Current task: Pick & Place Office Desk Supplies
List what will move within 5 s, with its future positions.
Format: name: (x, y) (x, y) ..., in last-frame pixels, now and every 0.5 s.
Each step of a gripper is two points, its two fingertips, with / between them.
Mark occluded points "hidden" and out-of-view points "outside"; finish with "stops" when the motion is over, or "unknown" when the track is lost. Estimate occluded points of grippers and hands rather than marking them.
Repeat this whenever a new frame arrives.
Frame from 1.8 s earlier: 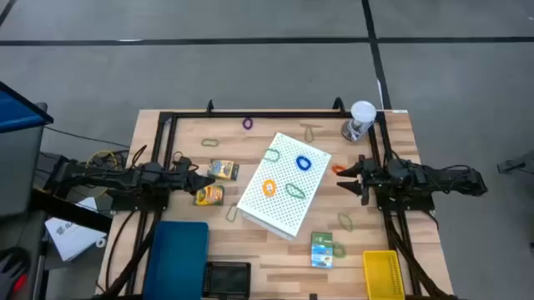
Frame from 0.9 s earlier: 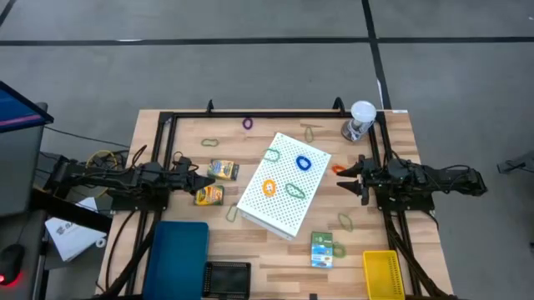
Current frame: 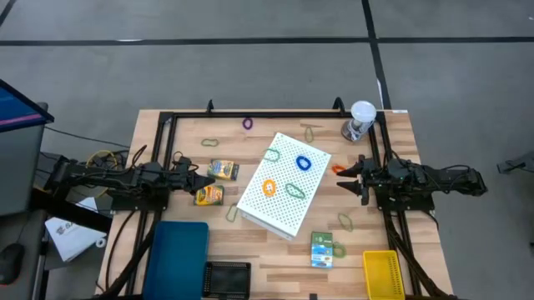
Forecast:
robot's left gripper: (216, 180)/(216, 180) (216, 181)/(216, 181) (216, 180)/(216, 180) (215, 179)/(215, 179) (215, 177)/(215, 177) (196, 158)/(196, 158) (181, 151)/(181, 151) (181, 151)/(181, 151) (195, 153)/(195, 153) (210, 150)/(209, 152) (201, 133)/(209, 141)
robot's right gripper: (336, 182)/(336, 174) (336, 182)/(336, 174) (336, 182)/(336, 174) (336, 180)/(336, 172) (336, 176)/(336, 167) (361, 150)/(354, 146) (367, 144)/(359, 141) (365, 143)/(358, 140) (358, 147)/(352, 145) (359, 150)/(352, 148) (363, 149)/(355, 146)

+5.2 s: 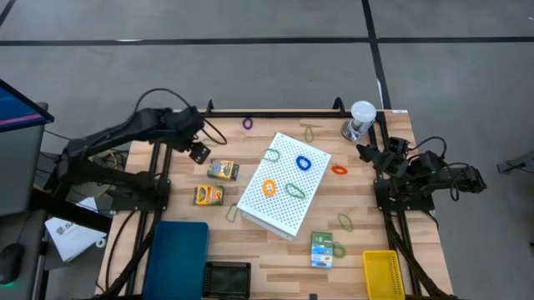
pale yellow crayon box: (223, 170) (223, 170) (223, 170) (223, 170) (223, 170) (223, 170) (224, 171) (225, 172) (223, 172) (216, 171) (199, 190)
robot's left gripper: (193, 145)/(202, 152) (213, 163)/(218, 172) (224, 155)/(223, 167) (236, 153)/(235, 163) (227, 154)/(226, 162) (230, 158)/(230, 165) (231, 162)/(231, 168) (234, 164)/(234, 165) (234, 161)/(234, 161) (226, 154)/(226, 154) (204, 178)/(204, 178)

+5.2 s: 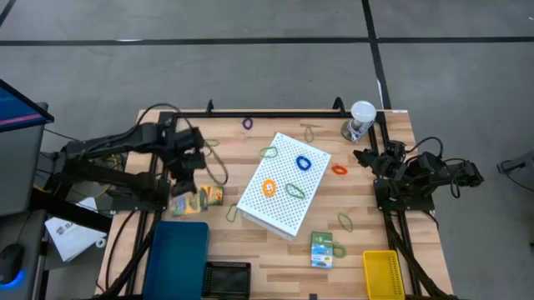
pale yellow crayon box: (189, 203) (173, 236) (176, 244) (181, 240) (187, 239) stops
robot's left gripper: (195, 193)/(195, 193) (182, 226)/(182, 226) (184, 235)/(184, 235) (187, 231)/(186, 233) (192, 232)/(192, 237) (202, 197)/(207, 199) (217, 195)/(220, 199) (217, 189)/(218, 189) (219, 191)/(219, 191) (216, 187)/(216, 187) (217, 178)/(217, 178)

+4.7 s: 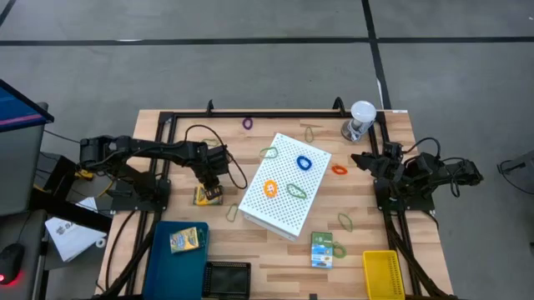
yellow and green crayon box: (208, 195) (212, 185) (213, 178) (213, 180) (213, 180) (209, 170) (214, 181) (214, 181) (214, 181) (214, 181) (213, 175)
robot's left gripper: (216, 186)/(216, 186) (217, 174)/(217, 174) (216, 167)/(216, 167) (216, 167)/(216, 167) (214, 167)/(214, 167) (210, 164)/(210, 164) (210, 161)/(210, 161) (211, 169)/(211, 169) (201, 177)/(201, 177) (201, 178)/(201, 178) (201, 171)/(201, 171)

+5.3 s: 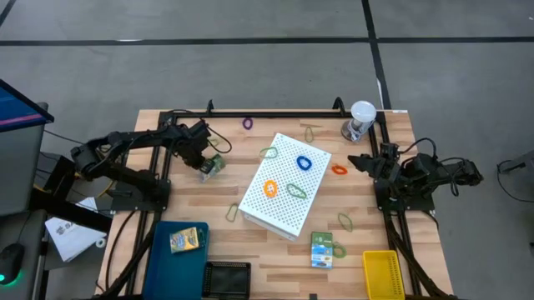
yellow and green crayon box: (211, 167) (211, 167) (211, 167) (211, 167) (211, 167) (208, 174) (205, 181) (201, 189) (178, 223) (169, 252) (171, 270)
robot's left gripper: (201, 167)/(201, 167) (201, 160)/(201, 160) (205, 146)/(207, 147) (207, 157)/(212, 168) (208, 159)/(215, 168) (212, 164)/(216, 170) (215, 168)/(217, 170) (204, 185)/(205, 188) (179, 218)/(180, 222) (176, 248)/(177, 253) (173, 270)/(172, 275)

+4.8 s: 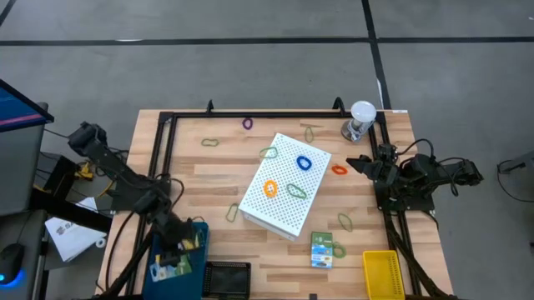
yellow and green crayon box: (171, 268) (171, 276) (177, 278) (178, 274) (179, 269) stops
robot's left gripper: (174, 264)/(174, 268) (175, 272)/(174, 278) (182, 274)/(181, 280) (180, 263)/(178, 276) (181, 244)/(179, 255) (208, 218)/(206, 227) (216, 209)/(215, 219) (217, 207)/(215, 217) (222, 203)/(219, 213) (225, 191)/(222, 201) (225, 186)/(222, 196)
robot's right gripper: (352, 162)/(346, 160) (351, 162)/(345, 160) (351, 162)/(345, 160) (351, 162)/(345, 160) (351, 162)/(345, 160) (361, 162)/(351, 161) (346, 169)/(344, 163) (337, 224)/(342, 217) (329, 269)/(334, 261) (322, 298)/(328, 289) (313, 286)/(318, 278)

